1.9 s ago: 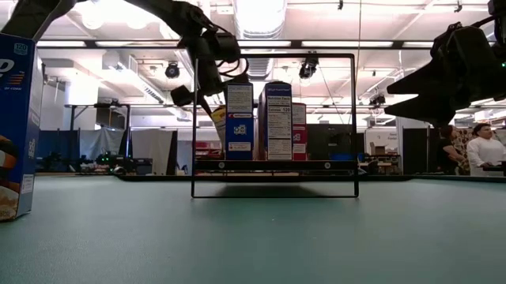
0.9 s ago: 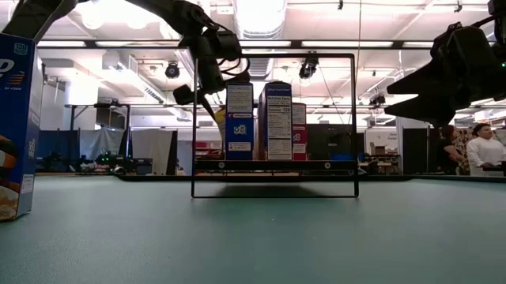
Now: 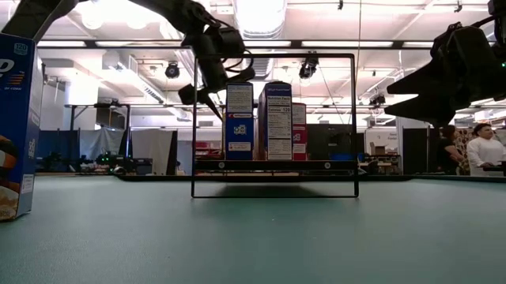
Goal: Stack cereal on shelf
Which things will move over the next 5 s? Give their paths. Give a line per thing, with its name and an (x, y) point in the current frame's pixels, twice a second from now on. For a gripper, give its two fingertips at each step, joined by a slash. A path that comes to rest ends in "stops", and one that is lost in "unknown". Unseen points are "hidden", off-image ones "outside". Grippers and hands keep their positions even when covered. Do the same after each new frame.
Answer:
left gripper: (222, 121)/(248, 108) (226, 122)/(252, 110) (227, 122)/(253, 110) (203, 110)/(234, 102) (179, 99)/(216, 94) (114, 103)/(159, 100) (55, 115)/(95, 116) outside outside outside outside

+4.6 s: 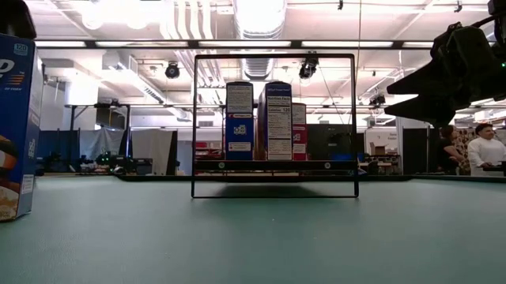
blue Frosted Flakes box: (3, 126) (14, 123) (25, 119) (48, 116) (120, 115) (192, 114) (240, 117) (252, 127) (259, 134) (263, 138) (265, 140)
left gripper: outside outside outside (55, 50)/(52, 51) (122, 55)/(124, 56) (190, 60)/(195, 61) (234, 68)/(242, 69) (244, 80)/(253, 82) (226, 75)/(235, 78) (190, 59)/(198, 62) (160, 51)/(167, 53)

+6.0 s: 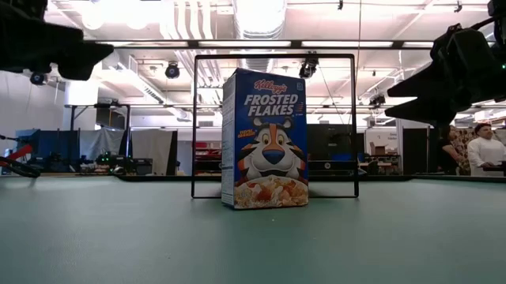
left gripper: (109, 49)/(115, 47) (110, 55)/(116, 54) (111, 61)/(117, 61) (111, 64)/(118, 64) stops
right gripper: (387, 92)/(384, 113) (387, 93)/(385, 114) (387, 95)/(385, 115) (392, 80)/(383, 102) (400, 53)/(380, 80) (399, 27)/(371, 58) (364, 8)/(345, 35) (338, 0)/(325, 13) (301, 6)/(295, 33) (282, 37)/(280, 52) (263, 69)/(266, 70)

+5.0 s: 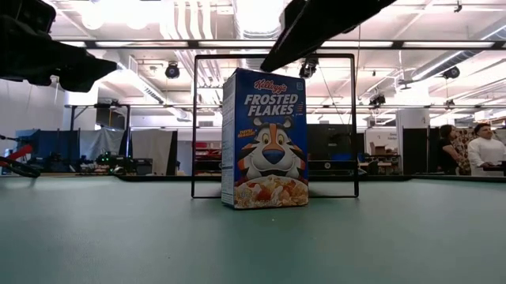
right gripper: (263, 69)/(266, 70) (257, 72)/(250, 68) (256, 75)/(249, 69) (261, 63)/(256, 64) (259, 20)/(270, 48) (268, 34)/(300, 66) (278, 49)/(330, 84) (270, 55)/(334, 90) (250, 56)/(321, 89) (231, 70)/(308, 96) (222, 97)/(302, 110)

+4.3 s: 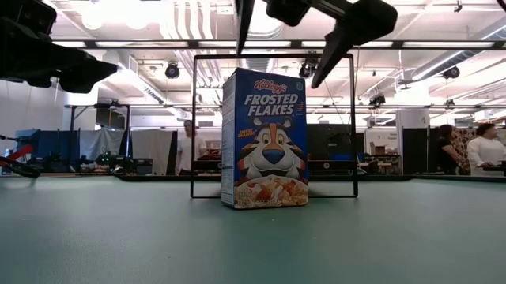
blue Frosted Flakes box: (265, 140) (265, 140) (265, 140) (286, 137) (308, 134) (350, 120) (423, 91) (451, 85) (401, 80) (359, 88) (327, 99)
right gripper: (239, 56)/(313, 88) (220, 90)/(301, 106) (225, 107)/(302, 114) (245, 109)/(319, 108) (266, 112)/(337, 102) (306, 104)/(374, 90) (377, 83)/(440, 69) (417, 75)/(468, 67) (391, 70)/(409, 69) (357, 78)/(362, 76) (328, 88)/(329, 85)

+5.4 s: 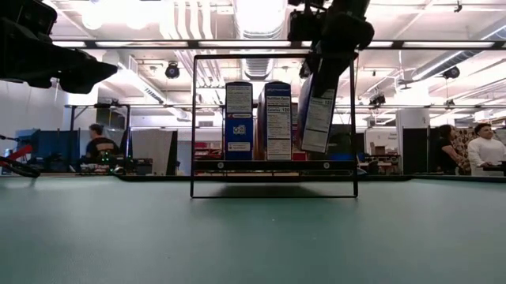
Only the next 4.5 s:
blue Frosted Flakes box: (318, 110) (316, 115) (315, 118) stops
right gripper: (316, 98)/(315, 94) (314, 102)/(311, 97) (313, 104)/(309, 99) (311, 103)/(305, 98) (305, 99)/(298, 92) (308, 66)/(304, 71) (341, 45)/(337, 47) (378, 36)/(358, 51) (391, 53)/(369, 69) (389, 66)/(371, 80)

